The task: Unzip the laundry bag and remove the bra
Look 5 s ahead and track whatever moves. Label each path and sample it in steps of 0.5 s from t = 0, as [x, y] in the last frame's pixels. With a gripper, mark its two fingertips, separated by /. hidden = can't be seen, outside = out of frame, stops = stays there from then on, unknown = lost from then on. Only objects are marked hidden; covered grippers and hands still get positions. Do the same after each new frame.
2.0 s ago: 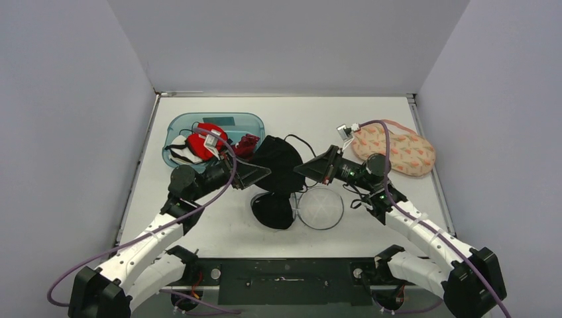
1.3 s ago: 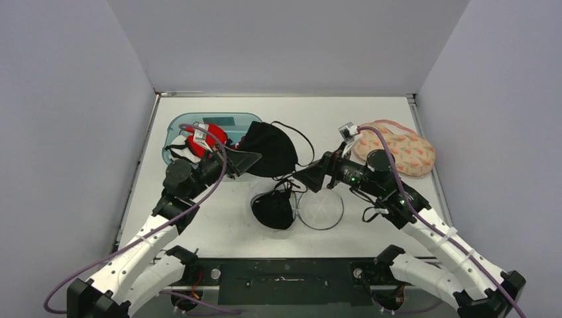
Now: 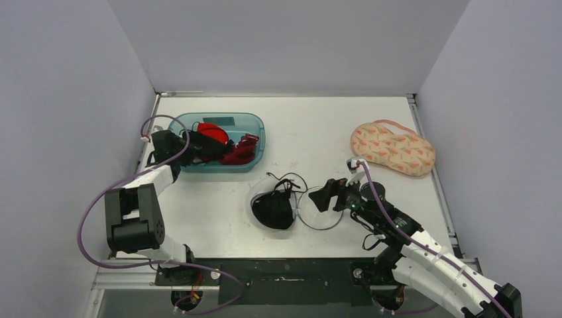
folded black bra: [273, 208] [273, 208] [273, 208] [273, 208] [273, 208] [273, 208] [272, 206] [269, 191] [280, 185] [280, 176] [281, 167]
robot's left gripper: [198, 151]/[200, 147] [190, 151]/[201, 133] [218, 145]/[239, 136] [237, 201]/[257, 196] [240, 208]/[257, 201] [240, 207]/[255, 200] [240, 208]/[255, 200] [237, 200]/[253, 193] [248, 177]/[258, 173] [262, 178]/[267, 178] [262, 174]/[267, 176]
robot's right gripper: [310, 194]/[328, 188] [310, 193]/[328, 187] [307, 191]/[326, 186] [281, 206]/[296, 202] [286, 214]/[298, 220] [282, 211]/[289, 219] [282, 215]/[283, 215] [281, 195]/[281, 195] [296, 186]/[296, 186] [295, 174]/[295, 173] [294, 169]/[294, 169]

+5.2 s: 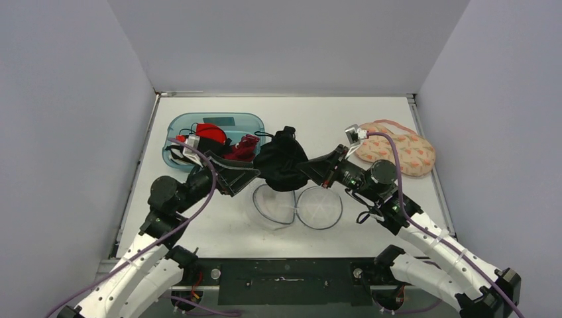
folded black bra: [281, 162] [283, 153] [276, 149] [272, 152] [265, 149] [238, 118] [231, 115] [230, 125] [230, 135] stops
robot's left gripper: [254, 164]/[260, 170] [251, 163]/[260, 168] [262, 160]/[264, 164] [267, 159]/[268, 160] [263, 157]/[263, 157] [225, 116]/[225, 116] [224, 124]/[225, 124] [223, 141]/[223, 141] [228, 146]/[230, 141] [210, 149]/[218, 127] [223, 127]/[224, 126]
robot's right gripper: [298, 164]/[299, 163] [302, 155]/[302, 155] [295, 151]/[295, 151] [287, 157]/[288, 157] [287, 161]/[299, 154] [322, 162]/[341, 155] [318, 176]/[337, 171] [317, 177]/[336, 172] [317, 177]/[336, 173] [316, 177]/[336, 172] [311, 181]/[331, 175]

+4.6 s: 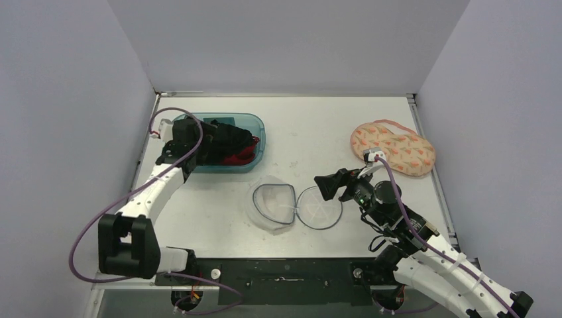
round white mesh laundry bag: [294, 206] [294, 206] [294, 206] [294, 206] [294, 206] [294, 206] [291, 205] [289, 203] [291, 200] [295, 191] [305, 163]
robot's left gripper: [207, 149]/[215, 127] [226, 127]/[226, 127] [221, 138]/[221, 138] [216, 141]/[216, 141] [242, 171]/[253, 169] [245, 206]/[260, 204] [239, 201]/[258, 198] [246, 194]/[257, 192] [253, 193]/[259, 193] [260, 196]/[260, 196] [274, 174]/[274, 174]
robot's right gripper: [316, 177]/[336, 172] [309, 184]/[329, 178] [307, 194]/[326, 188] [323, 189]/[344, 192] [332, 199]/[352, 206] [334, 204]/[344, 208] [337, 206]/[338, 206] [332, 193]/[332, 193] [330, 188]/[330, 188] [327, 173]/[328, 173] [331, 143]/[331, 143]

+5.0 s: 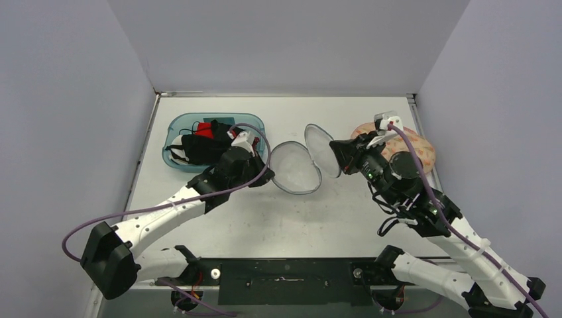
round white mesh laundry bag: [305, 162] [307, 178] stops
robot's left gripper: [274, 173]/[274, 173] [280, 178]/[280, 178] [267, 174]/[284, 171] [288, 161]/[307, 165] [304, 157]/[322, 165] [310, 169]/[329, 178] [310, 172]/[331, 182] [319, 170]/[328, 174] [322, 171]/[322, 171] [302, 168]/[302, 168] [293, 173]/[293, 173]
robot's right gripper: [331, 142]/[331, 142] [335, 158]/[336, 158] [331, 159]/[331, 159] [326, 160]/[326, 160] [325, 159]/[326, 159] [331, 154]/[331, 154] [323, 154]/[323, 154] [319, 155]/[319, 155] [314, 153]/[325, 156] [321, 158]/[340, 161] [321, 178]/[338, 181]

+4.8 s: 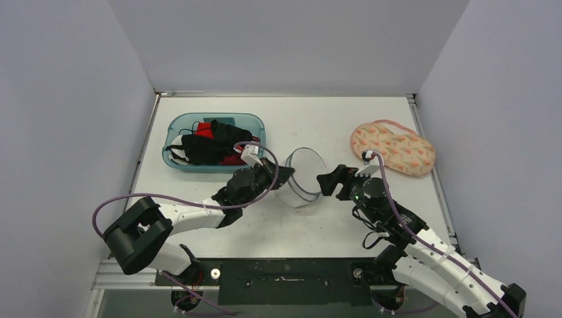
round white mesh laundry bag: [304, 177] [302, 179] [301, 180] [299, 179] [302, 184] [307, 189] [310, 194] [310, 194] [309, 195] [306, 193] [301, 198]
robot's left gripper: [294, 169]/[294, 169] [290, 176]/[290, 176] [290, 176]/[290, 176] [288, 176]/[288, 176] [272, 177]/[288, 173] [277, 175]/[294, 172] [296, 159]/[312, 163] [295, 170]/[305, 174] [295, 177]/[295, 177] [284, 190]/[284, 190] [280, 195]/[280, 195]
robot's right gripper: [319, 176]/[337, 177] [323, 189]/[333, 197] [317, 188]/[323, 197] [311, 187]/[313, 189] [317, 177]/[318, 177] [327, 193]/[328, 193] [328, 195]/[329, 195] [329, 197]/[329, 197] [328, 194]/[329, 194] [325, 186]/[325, 186] [321, 194]/[321, 194]

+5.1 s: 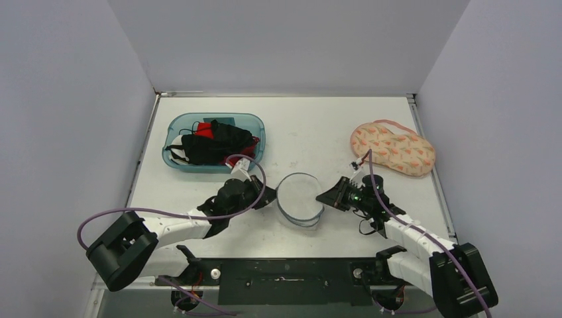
robot's left gripper: [279, 193]/[279, 193] [259, 197]/[275, 193] [267, 198]/[282, 197] [273, 199]/[277, 199] [272, 200]/[275, 200] [272, 201]/[275, 201] [274, 201]/[277, 201] [272, 202]/[276, 202] [258, 205]/[276, 200] [261, 217]/[279, 210] [273, 198]/[286, 195]
robot's right gripper: [317, 198]/[317, 198] [314, 201]/[315, 202] [309, 200]/[310, 200] [307, 202]/[309, 202] [300, 186]/[307, 186] [300, 205]/[303, 205] [299, 208]/[302, 208] [298, 206]/[307, 206] [298, 201]/[310, 201] [289, 217]/[296, 215] [287, 216]/[294, 214]

